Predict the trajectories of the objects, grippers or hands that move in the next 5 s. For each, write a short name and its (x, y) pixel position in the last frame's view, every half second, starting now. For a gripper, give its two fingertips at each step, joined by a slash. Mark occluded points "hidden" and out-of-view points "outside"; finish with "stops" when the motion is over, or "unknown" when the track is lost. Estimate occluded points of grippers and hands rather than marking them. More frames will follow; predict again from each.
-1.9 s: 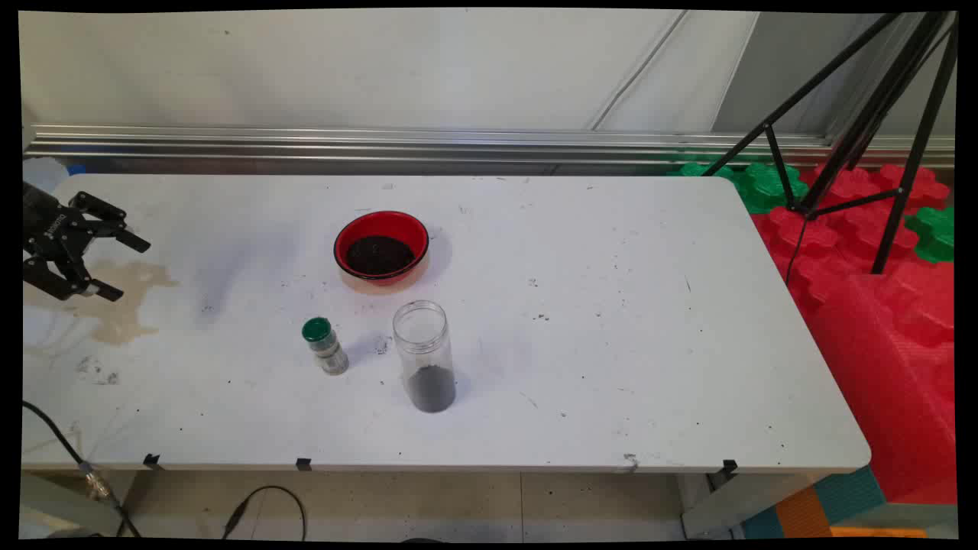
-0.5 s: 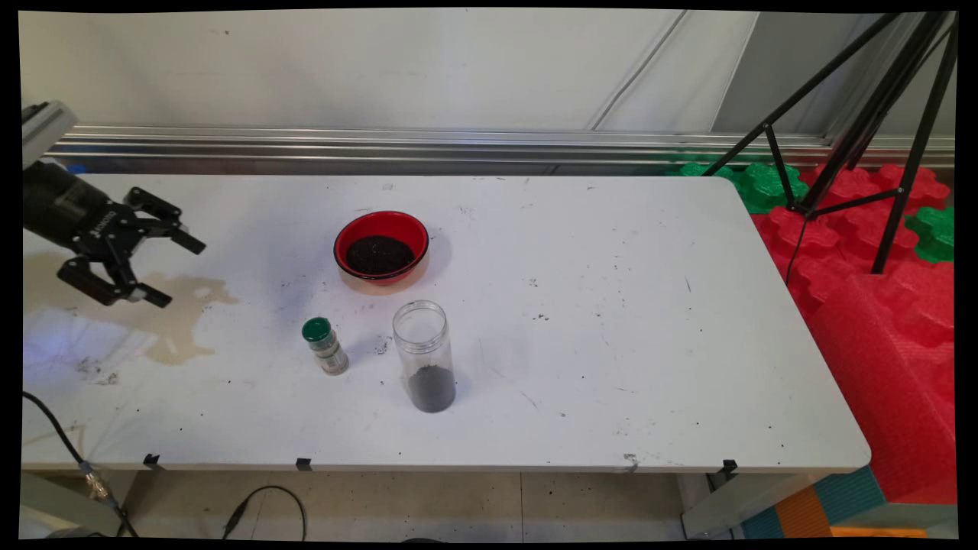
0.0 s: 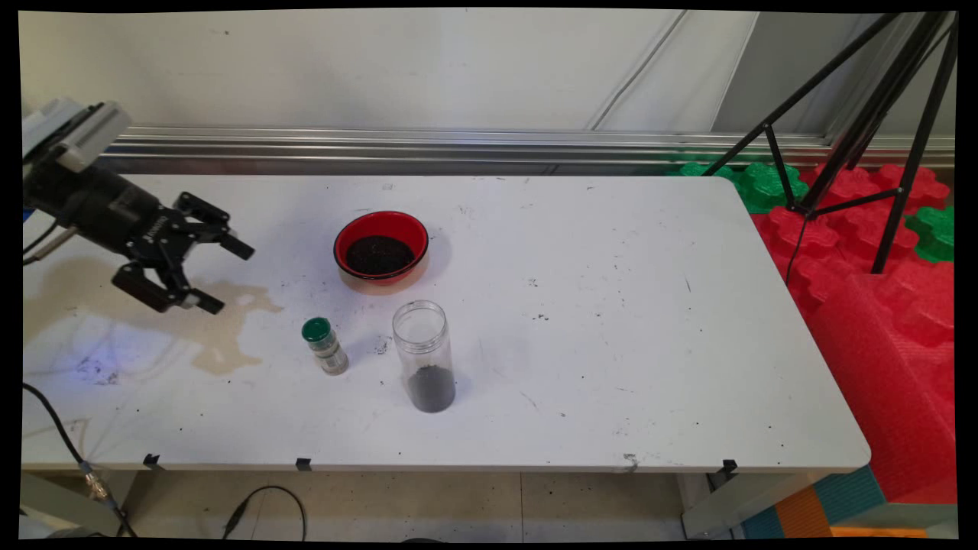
clear plastic jar: (425, 356) (425, 356) (425, 356) (425, 356) (425, 356) (425, 356) (425, 356) (428, 356) (431, 351) (434, 345) (437, 339)
black two-finger gripper: (252, 254)/(222, 309) (296, 268)/(269, 323) (336, 281)/(310, 338) (366, 293)/(341, 351) (396, 305)/(372, 364) (425, 317)/(402, 377) (442, 322)/(420, 382) (449, 325)/(430, 383) (450, 321)/(437, 375) (451, 316)/(443, 365) (452, 312)/(449, 356)

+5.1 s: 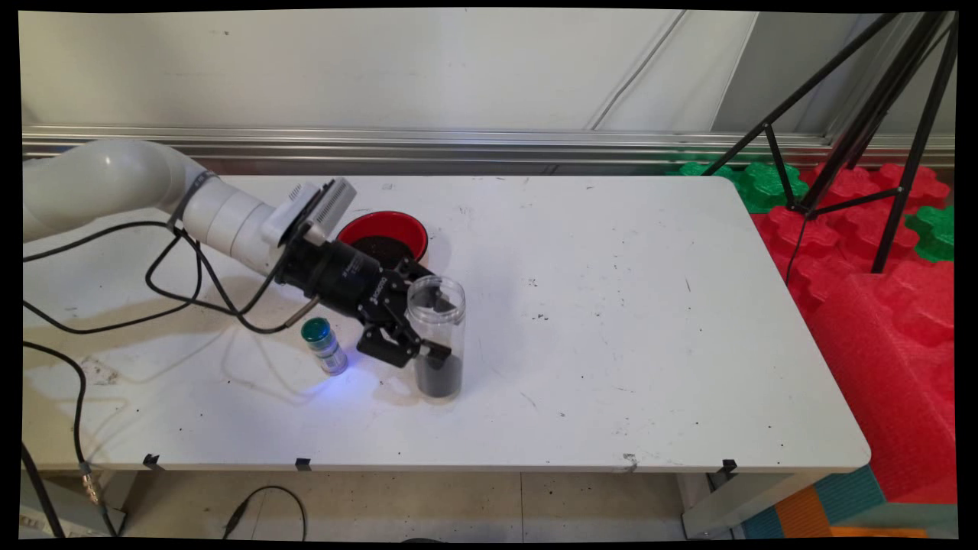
clear plastic jar: (437, 338) (437, 293) (434, 244) (424, 203) (410, 163) (398, 132) (389, 115) (383, 114) (381, 119) (378, 129) (376, 142)
black two-finger gripper: (452, 310)/(449, 354) (449, 261)/(452, 307) (448, 214)/(451, 254) (438, 175)/(442, 209) (425, 137)/(429, 170) (413, 108)/(416, 141) (402, 93)/(407, 124) (397, 91)/(400, 126) (394, 97)/(396, 133) (394, 111)/(393, 146) (393, 124)/(390, 159)

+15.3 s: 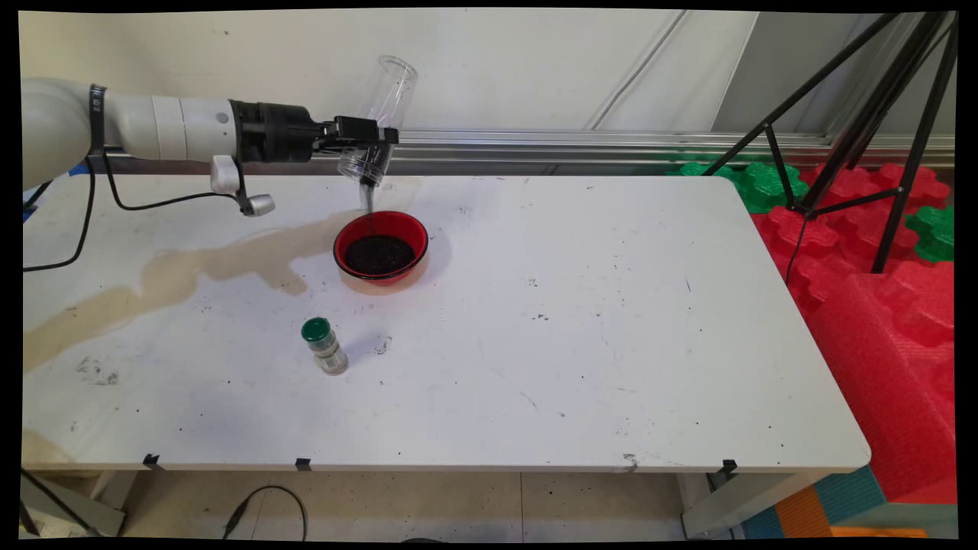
clear plastic jar: (379, 121) (381, 123) (384, 125) (386, 128) (387, 130) (386, 133) (382, 136) (378, 135) (374, 128) (369, 109) (369, 89)
black two-finger gripper: (399, 136)/(391, 141) (401, 139)/(395, 141) (403, 142)/(397, 142) (405, 147)/(400, 143) (406, 151)/(401, 145) (404, 154)/(400, 147) (400, 154)/(395, 150) (398, 150)/(391, 151) (395, 139)/(387, 148) (393, 112)/(384, 133) (397, 82)/(385, 115)

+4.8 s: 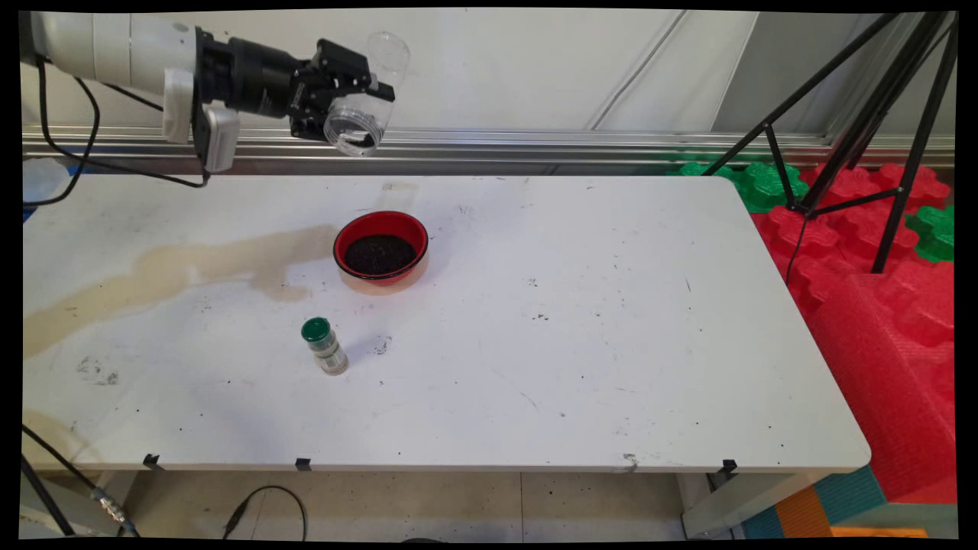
clear plastic jar: (368, 96) (371, 78) (374, 63) (388, 59) (411, 87) (435, 124) (458, 165) (468, 212) (471, 256) (466, 276) (461, 294)
black two-finger gripper: (394, 95)/(384, 122) (401, 63)/(386, 104) (410, 43)/(393, 90) (424, 38)/(407, 95) (439, 65)/(429, 119) (455, 101)/(453, 147) (474, 139)/(477, 180) (487, 183)/(487, 225) (487, 226)/(487, 265) (483, 249)/(482, 288) (477, 268)/(476, 307)

